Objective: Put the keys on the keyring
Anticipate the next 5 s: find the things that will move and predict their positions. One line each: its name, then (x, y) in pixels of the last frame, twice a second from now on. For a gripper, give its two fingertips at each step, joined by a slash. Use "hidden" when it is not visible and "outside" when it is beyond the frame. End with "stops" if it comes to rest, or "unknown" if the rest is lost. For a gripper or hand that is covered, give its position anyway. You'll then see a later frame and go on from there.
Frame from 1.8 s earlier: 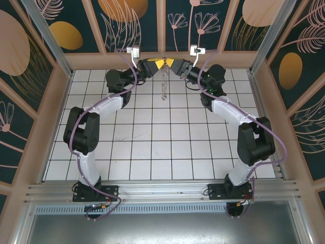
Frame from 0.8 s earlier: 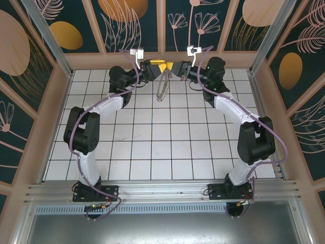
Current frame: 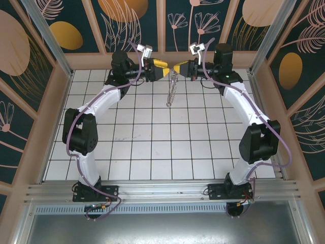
metal key organizer with rings: (172, 89) (174, 89) (168, 94) (168, 93) (168, 92) (169, 92) (171, 89) (164, 86) (162, 84) (164, 86) (161, 84)
key with purple tag: (175, 76) (175, 78) (172, 83) (173, 82) (173, 81) (171, 79) (171, 75) (169, 72) stops
robot's left gripper: (167, 65)/(169, 69) (169, 68)/(170, 72) (172, 69)/(172, 73) (172, 73)/(172, 75) (171, 71)/(171, 73) (171, 71)/(171, 71) (170, 65)/(170, 65) (167, 62)/(167, 62) stops
robot's right gripper: (174, 67)/(174, 67) (174, 69)/(174, 69) (171, 71)/(171, 71) (170, 70)/(170, 70) (170, 70)/(170, 70) (170, 69)/(170, 69) (183, 67)/(186, 64) (171, 77)/(174, 73) (166, 77)/(170, 72) (164, 75)/(165, 74) (165, 76)/(165, 76)

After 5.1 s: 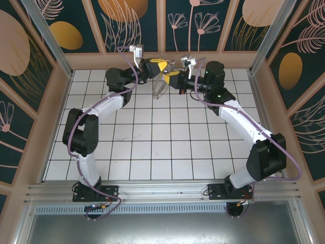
metal key organizer with rings: (161, 84) (162, 83) (166, 86) (170, 88) (167, 87) (167, 87) (170, 87) (171, 87) (168, 88) stops
key with purple tag: (167, 71) (166, 70) (171, 71) (173, 71) (172, 66) (172, 66) (172, 69) (172, 69) (173, 67) stops
robot's right gripper: (165, 76)/(165, 76) (163, 75)/(163, 75) (172, 76)/(172, 75) (173, 74)/(173, 74) (171, 68)/(171, 68) (172, 67)/(172, 67) (171, 74)/(171, 74) (173, 70)/(173, 70) (174, 68)/(174, 68) stops

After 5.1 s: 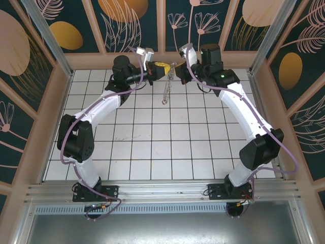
metal key organizer with rings: (168, 88) (171, 82) (165, 81) (165, 92) (170, 107) (169, 113) stops
key with purple tag: (175, 66) (176, 65) (169, 66) hidden hidden hidden (180, 130) stops
robot's left gripper: (169, 67)/(169, 67) (163, 60)/(168, 65) (142, 57)/(153, 62) (139, 58)/(151, 62) (140, 62)/(152, 66) (141, 63)/(152, 67) (142, 64)/(152, 68) (115, 76)/(131, 75) (83, 109)/(102, 104) (86, 120)/(104, 116) (85, 110)/(103, 107)
robot's right gripper: (175, 67)/(175, 67) (176, 67)/(176, 67) (169, 69)/(169, 69) (171, 85)/(171, 85) (181, 111)/(182, 111) (178, 126)/(179, 126) (178, 113)/(191, 111) (201, 87)/(218, 89) (226, 99)/(244, 104) (224, 111)/(241, 115) (218, 109)/(235, 110)

